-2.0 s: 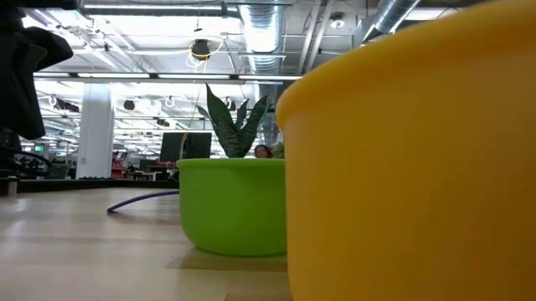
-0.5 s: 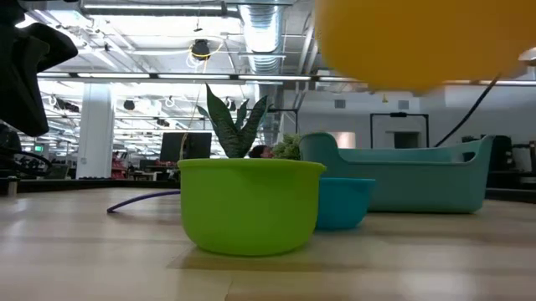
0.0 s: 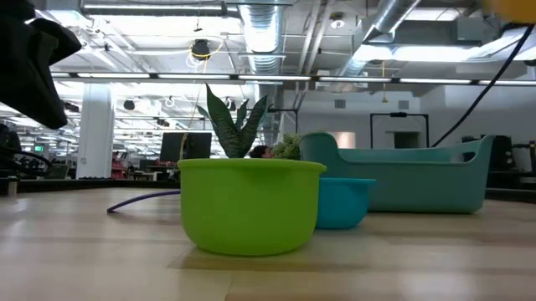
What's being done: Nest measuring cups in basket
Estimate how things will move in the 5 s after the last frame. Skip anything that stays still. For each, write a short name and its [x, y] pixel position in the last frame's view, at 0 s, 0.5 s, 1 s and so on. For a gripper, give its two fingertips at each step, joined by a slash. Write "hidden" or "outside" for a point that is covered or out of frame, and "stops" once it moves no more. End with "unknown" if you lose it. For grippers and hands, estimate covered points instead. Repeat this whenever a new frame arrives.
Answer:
yellow measuring cup: [513, 8] hidden hidden hidden hidden hidden hidden hidden hidden [532, 135] [532, 138]
robot's left gripper: [61, 126]/[61, 126] [69, 126]/[69, 126] [85, 130]/[85, 130] [83, 131]/[83, 131] [83, 131]/[83, 131] [84, 130]/[84, 130] [84, 130]/[84, 130] [84, 130]/[84, 130] [86, 128]/[86, 128] [81, 130]/[81, 130] [81, 130]/[81, 130]

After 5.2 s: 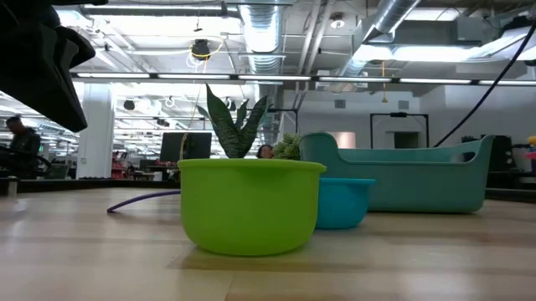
robot's left gripper: [82, 129]/[82, 129] [103, 99]/[103, 99] [420, 36]/[420, 36] outside outside outside outside [446, 145]/[446, 145] [183, 107]/[183, 107] [72, 121]/[71, 121] [89, 102]/[89, 102]
robot's right gripper: outside outside outside outside outside outside outside outside outside outside outside/[392, 0]

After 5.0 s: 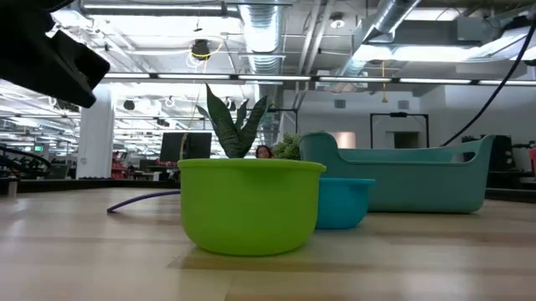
green measuring cup: [250, 205] [250, 205] [250, 205] [250, 205] [280, 201] [278, 144] [305, 13] hidden hidden hidden hidden
teal measuring cup: [332, 201] [332, 201] [332, 201] [332, 201] hidden [351, 195] stops
robot's left gripper: [89, 102]/[89, 102] [90, 101]/[90, 101] [95, 102]/[95, 102] [96, 101]/[96, 101] [96, 100]/[96, 100] [98, 100]/[98, 100] [107, 99]/[107, 99] [115, 98]/[115, 98] [116, 98]/[116, 98] [125, 95]/[125, 95] [123, 95]/[123, 95]
robot's right gripper: outside/[392, 0] [348, 16]/[334, 28] [320, 31]/[256, 71] [322, 193]/[258, 181] [320, 239]/[278, 223] [208, 108]/[206, 110] outside outside outside outside outside

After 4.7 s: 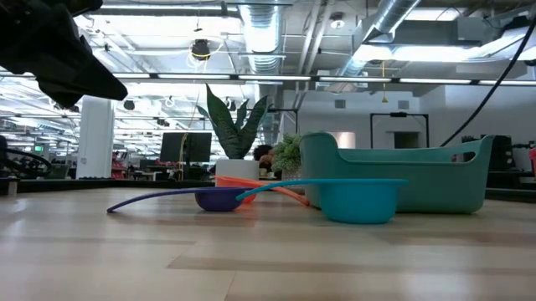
red measuring cup: [533, 159] [533, 159] [532, 173] stops
robot's left gripper: [124, 95]/[124, 95] [123, 95]/[123, 95] [123, 95]/[123, 95] [118, 97]/[118, 97] [118, 96]/[118, 96] [118, 97]/[118, 97] [118, 97]/[118, 97] [118, 97]/[118, 97] [118, 97]/[118, 97] [117, 98]/[117, 98] [116, 103]/[116, 103]

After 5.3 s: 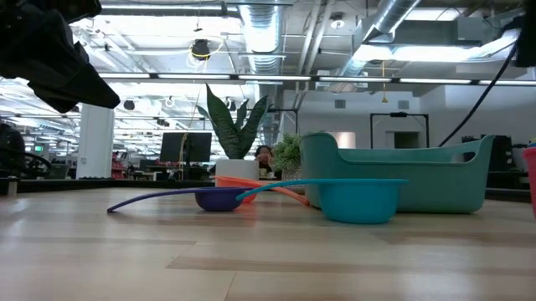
teal measuring cup: [350, 198] [334, 201] [318, 205] [285, 207] [249, 207] [249, 207] [249, 207] [249, 205] [274, 141] [347, 44] [434, 28]
robot's left gripper: [116, 103]/[116, 103] [112, 112]/[112, 112] [112, 112]/[112, 112] [112, 113]/[112, 113] [112, 113]/[112, 113] [112, 113]/[112, 113] [112, 113]/[112, 113] [112, 113]/[112, 113] [110, 116]/[110, 116] [104, 130]/[104, 130] [104, 131]/[104, 131]
robot's right gripper: [512, 70]/[513, 72] [375, 143]/[372, 141] [358, 209]/[357, 201] [277, 149]/[282, 153] [229, 134]/[235, 137] [244, 170]/[251, 169] [237, 168]/[247, 169] [233, 209]/[243, 203] [247, 205]/[248, 205] [383, 8]/[383, 8] outside

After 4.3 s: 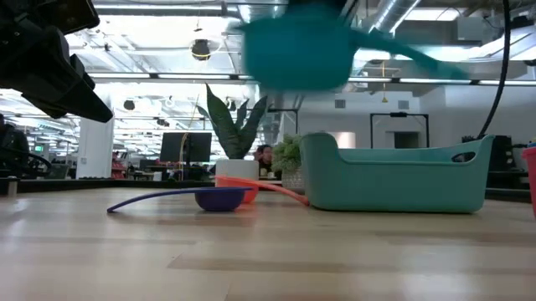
teal measuring cup: [312, 50] [399, 34] [487, 18] hidden hidden hidden hidden hidden hidden hidden hidden
robot's left gripper: [109, 118]/[109, 118] [102, 135]/[102, 135] [105, 130]/[105, 130] [105, 129]/[105, 129] stops
robot's right gripper: [294, 87]/[294, 87] outside outside outside outside outside outside outside [534, 88]/[505, 93] outside outside

